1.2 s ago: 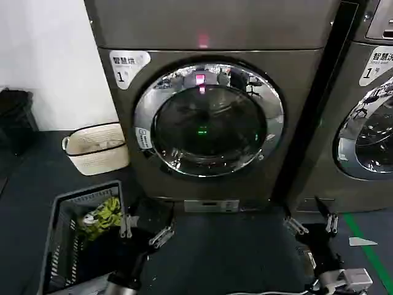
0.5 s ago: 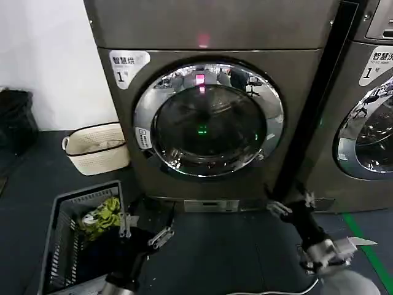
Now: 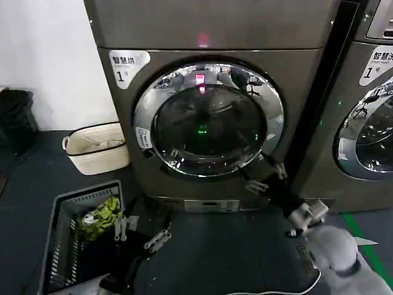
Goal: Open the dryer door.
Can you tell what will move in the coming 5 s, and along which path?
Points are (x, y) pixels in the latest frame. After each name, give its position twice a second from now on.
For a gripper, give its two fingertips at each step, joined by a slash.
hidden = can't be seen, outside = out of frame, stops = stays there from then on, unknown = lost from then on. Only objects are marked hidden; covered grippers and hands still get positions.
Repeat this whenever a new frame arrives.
round chrome-rimmed glass dryer door: (209, 120) (209, 120) (209, 120) (209, 120) (209, 120) (209, 120) (208, 124) (208, 134) (208, 144) (219, 160) (237, 174)
left gripper: (136, 197)/(171, 206) (135, 197)/(170, 207) (134, 197)/(169, 208) (133, 198)/(169, 208) (130, 198)/(166, 208) (124, 197)/(161, 208) (111, 192)/(149, 202) (80, 178)/(117, 186) (44, 161)/(80, 168) (108, 153)/(142, 170) (179, 155)/(204, 183)
right gripper: (238, 167)/(261, 152) (214, 158)/(239, 138) (190, 153)/(215, 133) (170, 154)/(194, 132) (155, 154)/(176, 133) (143, 153)/(162, 133) (137, 167)/(153, 143) (153, 194)/(160, 163) (174, 224)/(171, 184) (223, 234)/(223, 195) (263, 229)/(270, 196)

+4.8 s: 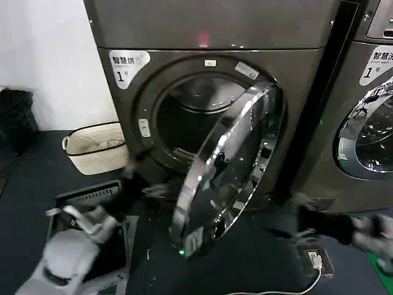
round chrome-rimmed glass dryer door: (228, 168) (250, 183) (322, 192) (354, 173) (358, 159) (356, 154) stops
left gripper: (152, 148)/(183, 175) (220, 166)/(236, 195) (281, 162)/(295, 200) (323, 164)/(339, 197) (324, 168)/(339, 200) (294, 185)/(305, 219) (223, 217)/(227, 252) (163, 214)/(151, 235) (127, 204)/(119, 215) (104, 209)/(99, 218) (108, 212)/(103, 222)

